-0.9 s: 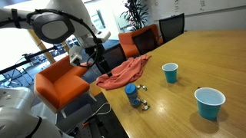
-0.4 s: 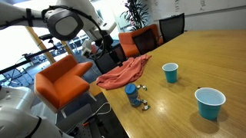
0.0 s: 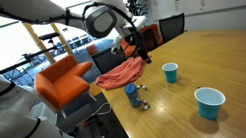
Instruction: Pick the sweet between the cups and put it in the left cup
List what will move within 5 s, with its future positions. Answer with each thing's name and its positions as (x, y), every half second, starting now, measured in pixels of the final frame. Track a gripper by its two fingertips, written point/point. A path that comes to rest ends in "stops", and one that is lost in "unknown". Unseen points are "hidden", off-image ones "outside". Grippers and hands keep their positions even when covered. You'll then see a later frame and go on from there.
small dark wrapped sweet: (200, 88) (200, 88) (200, 88) (200, 88) (200, 88) (200, 88) (200, 88) hidden hidden hidden (184, 58)
gripper: (149, 62)/(146, 53) (184, 69)/(183, 58) (196, 76)/(198, 64) (196, 81)/(202, 71) (196, 87)/(204, 77) (198, 91)/(206, 82) (198, 93)/(207, 84) (200, 94)/(205, 89) (200, 91)/(202, 89) (196, 70)/(198, 68) (186, 56)/(186, 54)

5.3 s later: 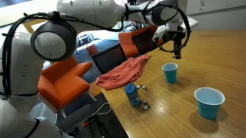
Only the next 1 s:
small dark wrapped sweet: (177, 58) (171, 66) (169, 66)
gripper: (178, 58)/(179, 56) (173, 67)/(173, 65) (170, 67)/(170, 64)

